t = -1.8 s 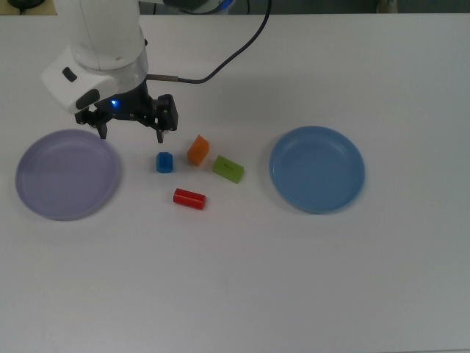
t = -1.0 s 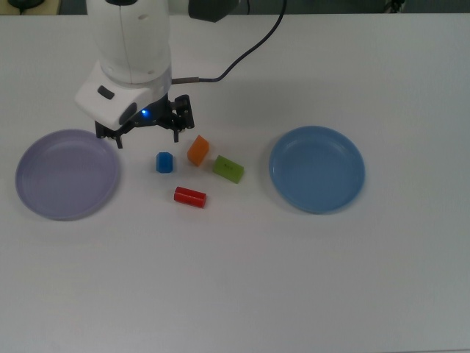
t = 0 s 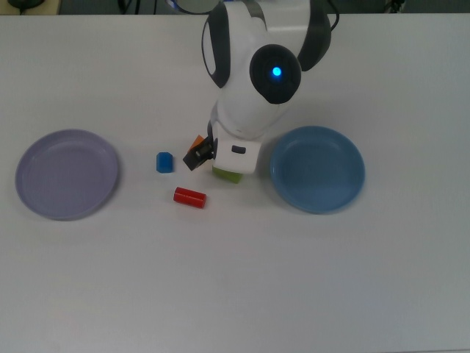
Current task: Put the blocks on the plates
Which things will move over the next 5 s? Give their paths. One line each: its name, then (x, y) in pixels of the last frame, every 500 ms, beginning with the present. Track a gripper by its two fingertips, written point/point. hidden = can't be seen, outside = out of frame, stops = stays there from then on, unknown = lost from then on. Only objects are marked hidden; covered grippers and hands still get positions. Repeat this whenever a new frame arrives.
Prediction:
green rectangular block: (228, 169) (228, 169) (229, 170) (231, 170) (245, 167) (297, 154) (317, 161) stops
gripper: (197, 163)/(230, 140) (207, 170)/(235, 145) (211, 168)/(230, 150) (215, 164)/(225, 155) (225, 163)/(235, 154) (278, 145)/(287, 134) (307, 156)/(316, 147) (293, 152)/(318, 135) (218, 124)/(259, 111) (180, 138)/(220, 127) (175, 151)/(212, 139)

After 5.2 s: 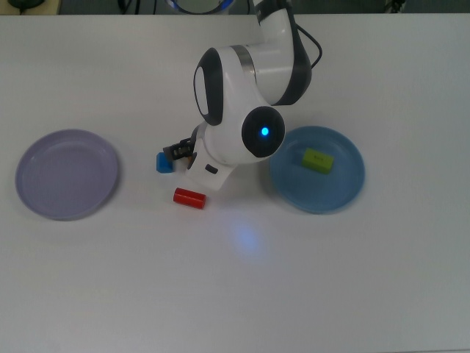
orange block: (198, 151) (196, 155) (201, 153) (287, 171) (309, 183) stops
gripper: (174, 152)/(209, 141) (180, 154)/(202, 147) (186, 155)/(208, 148) (272, 171)/(293, 161) (293, 184)/(313, 174) (282, 179)/(319, 165) (202, 173)/(247, 168) (184, 177)/(228, 189) (173, 185)/(214, 198) (166, 198)/(205, 210) (172, 200)/(203, 209)

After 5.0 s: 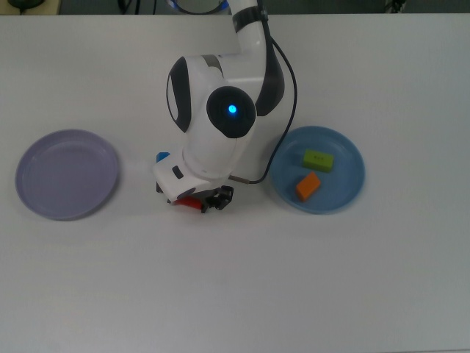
red cylinder block: (188, 199) (155, 197) (80, 182) (65, 180) (68, 178) stops
blue cube block: (164, 163) hidden (164, 163) (164, 163) (164, 163) (164, 163) hidden hidden hidden (138, 162) (88, 150)
gripper: (172, 200)/(203, 209) (153, 199)/(184, 210) (56, 179)/(87, 194) (47, 174)/(81, 189) (45, 171)/(85, 188) (79, 148)/(125, 154) (137, 154)/(181, 149) (147, 159)/(185, 154) (158, 159)/(174, 157) (133, 156)/(151, 155) (69, 138)/(87, 140)

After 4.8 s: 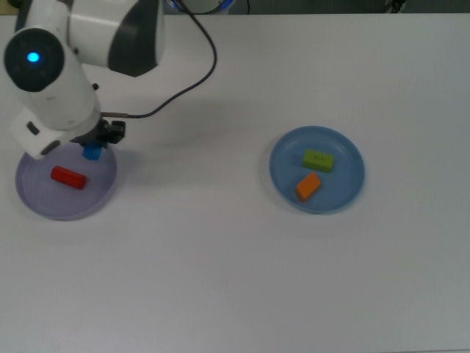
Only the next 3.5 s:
blue cube block: (93, 151) (83, 150) (76, 149) stops
gripper: (86, 143)/(105, 144) (70, 141)/(88, 142) (68, 141)/(88, 142) (64, 142)/(92, 144) (74, 129)/(123, 131) (98, 113)/(150, 111) (104, 114)/(156, 112) (105, 114)/(157, 112)

